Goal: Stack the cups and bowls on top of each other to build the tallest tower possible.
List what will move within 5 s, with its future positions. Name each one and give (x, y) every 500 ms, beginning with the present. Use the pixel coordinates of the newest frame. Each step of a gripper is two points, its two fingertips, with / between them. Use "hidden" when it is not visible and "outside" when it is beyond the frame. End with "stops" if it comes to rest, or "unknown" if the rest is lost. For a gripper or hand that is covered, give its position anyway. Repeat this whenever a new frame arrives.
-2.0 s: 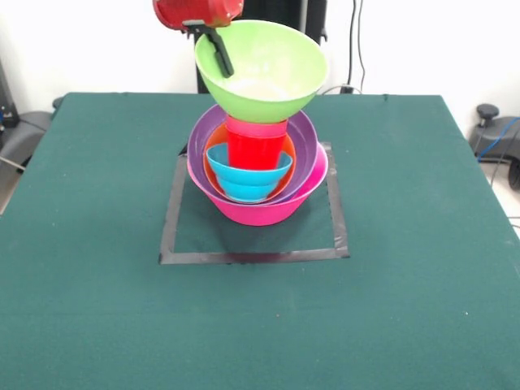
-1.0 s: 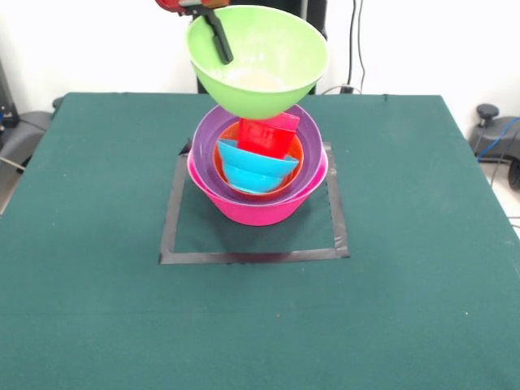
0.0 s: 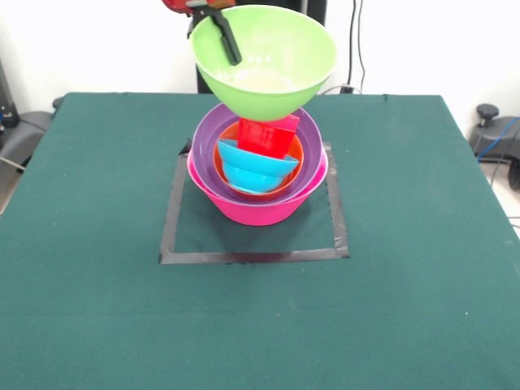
green bowl: (262, 61) (271, 70) (270, 71) (275, 73) (296, 28) hidden hidden hidden (166, 21) (167, 55) (154, 58)
gripper: (234, 63)/(234, 63) (242, 71)/(242, 71) (242, 72)/(242, 72) (244, 79)/(244, 79) (265, 29)/(265, 29) outside outside outside (117, 1)/(117, 1) (131, 53)/(131, 53) (106, 47)/(106, 47)

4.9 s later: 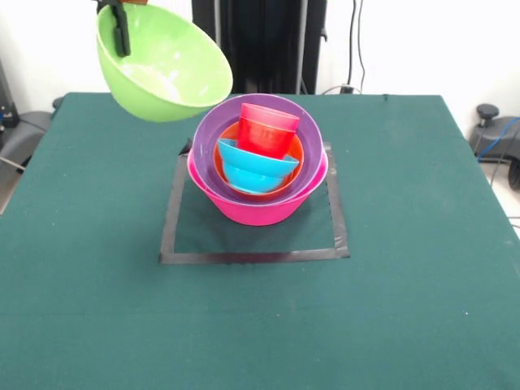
green bowl: (163, 63) (131, 48) (149, 31) (193, 37) (184, 31) (151, 18) (144, 20) (152, 35) (138, 38) (141, 46) (134, 57)
gripper: (116, 51)/(116, 51) (79, 24)/(79, 24) (108, 7)/(108, 7) (151, 10)/(151, 10) outside outside outside outside outside outside (109, 12)/(109, 12)

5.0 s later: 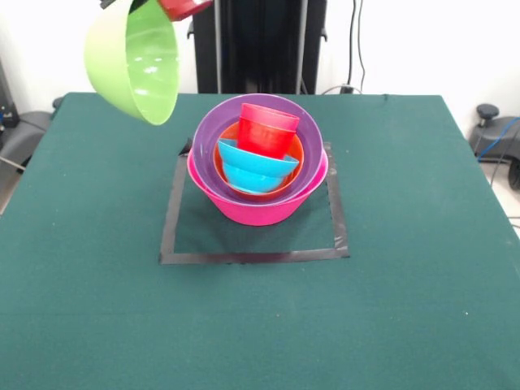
green bowl: (133, 58) (147, 66) (166, 63) (164, 55) (160, 53) (177, 55) (187, 58) (183, 70) (186, 77) stops
purple bowl: (257, 149) (257, 149) (257, 149) (257, 149) (257, 149) (257, 149) (256, 149) (252, 149) (244, 147) (240, 146) (238, 146)
orange bowl: (258, 159) (258, 159) (258, 159) (258, 159) (258, 159) (258, 159) (258, 159) (253, 159) (245, 157) (240, 156) (238, 155)
light blue bowls: (256, 166) (256, 166) (256, 166) (256, 166) (256, 166) (256, 166) (255, 166) (251, 165) (243, 164) (238, 162) (236, 162)
red cup: (265, 141) (265, 141) (265, 141) (265, 141) (265, 141) (265, 141) (264, 140) (258, 139) (247, 137) (240, 135) (238, 133)
pink cup: (268, 126) (268, 126) (268, 126) (268, 126) (268, 126) (268, 126) (267, 126) (260, 124) (247, 122) (240, 120) (238, 119)
gripper: (108, 12)/(108, 12) (123, 20)/(123, 20) (148, 14)/(148, 14) (142, 2)/(142, 2) outside (165, 7)/(165, 7) (169, 8)/(169, 8) (168, 23)/(168, 23) (177, 34)/(177, 34) (177, 36)/(177, 36) (182, 35)/(182, 35)

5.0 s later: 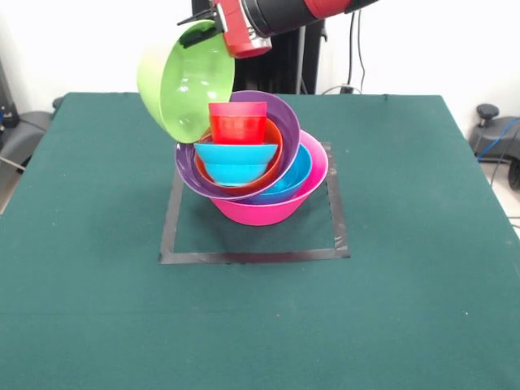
green bowl: (185, 80) (193, 77) (188, 81) (199, 76) (245, 50) (235, 51) (128, 157) (59, 223) (48, 232) stops
purple bowl: (238, 145) (240, 146) (242, 148) (251, 149) (262, 149) (255, 149) stops
orange bowl: (238, 155) (240, 156) (242, 157) (251, 159) (262, 159) (256, 159) stops
light blue bowls: (236, 162) (237, 162) (239, 162) (247, 163) (257, 162) (253, 163) stops
red cup: (238, 133) (241, 135) (245, 136) (257, 141) (273, 142) (266, 141) stops
pink cup: (238, 119) (242, 120) (246, 122) (262, 127) (281, 129) (272, 128) stops
gripper: (181, 36)/(181, 36) (190, 32)/(189, 32) (201, 44)/(194, 13) (212, 32)/outside outside outside (212, 16)/outside (210, 30)/outside (224, 25)/outside outside outside

